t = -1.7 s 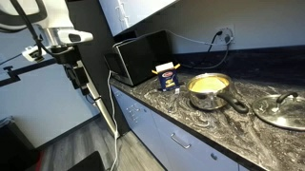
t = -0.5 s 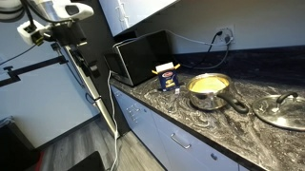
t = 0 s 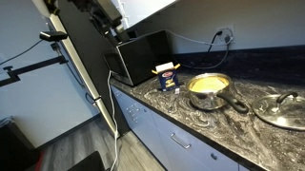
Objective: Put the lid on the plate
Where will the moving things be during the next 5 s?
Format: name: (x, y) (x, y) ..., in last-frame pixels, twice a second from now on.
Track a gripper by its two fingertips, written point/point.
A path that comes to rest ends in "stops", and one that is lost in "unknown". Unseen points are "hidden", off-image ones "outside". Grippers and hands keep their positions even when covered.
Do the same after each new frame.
gripper: (128, 40)/(118, 46) (179, 26)/(161, 34) (200, 26)/(178, 35) (224, 34)/(198, 39) (271, 53)/(238, 53) (297, 71)/(263, 66) outside/(275, 77) outside/(276, 86) (302, 106)/(277, 97) (294, 104)/(285, 101) (291, 97)/(286, 95)

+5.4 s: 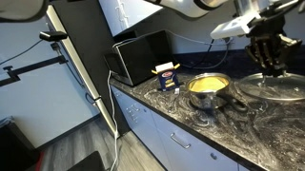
glass pot lid with black handle: (275, 86) (253, 69) (237, 70) (223, 74) (210, 77) (209, 79) (208, 81) stops
gripper: (278, 75)/(273, 74) (250, 56)/(246, 56) (225, 62)/(221, 62) (212, 67)/(209, 67) (209, 68)/(206, 68) (209, 71)/(206, 71) (207, 73)/(204, 73) (207, 75)/(204, 75) (208, 75)/(205, 75) (212, 74)/(202, 75) (215, 60)/(195, 63)

